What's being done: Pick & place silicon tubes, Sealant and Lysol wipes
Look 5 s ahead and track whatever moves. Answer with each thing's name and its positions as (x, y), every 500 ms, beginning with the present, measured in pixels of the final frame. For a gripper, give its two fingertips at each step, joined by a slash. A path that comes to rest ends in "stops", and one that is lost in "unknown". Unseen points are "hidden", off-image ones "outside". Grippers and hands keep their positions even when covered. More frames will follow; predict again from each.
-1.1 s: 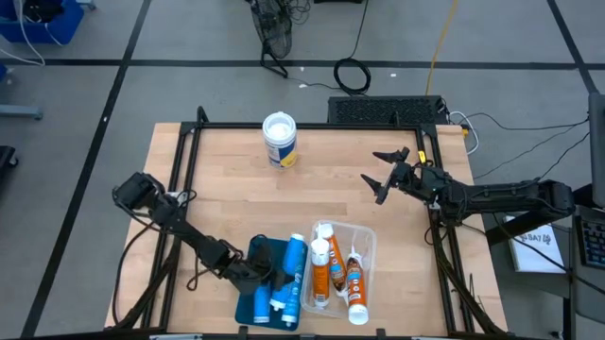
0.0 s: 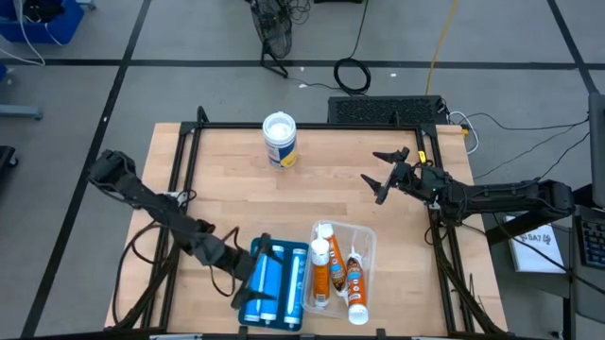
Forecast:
robot's left gripper: (292, 269)/(279, 300) (272, 208)/(269, 235) (238, 178)/(241, 203) (230, 172)/(237, 195) stops
robot's right gripper: (361, 172)/(371, 153) (361, 172)/(371, 153) (361, 172)/(371, 153) (361, 172)/(372, 153) (361, 172)/(371, 153) (361, 172)/(371, 153) (361, 172)/(371, 153) (365, 179)/(374, 161) (374, 182)/(382, 164) stops

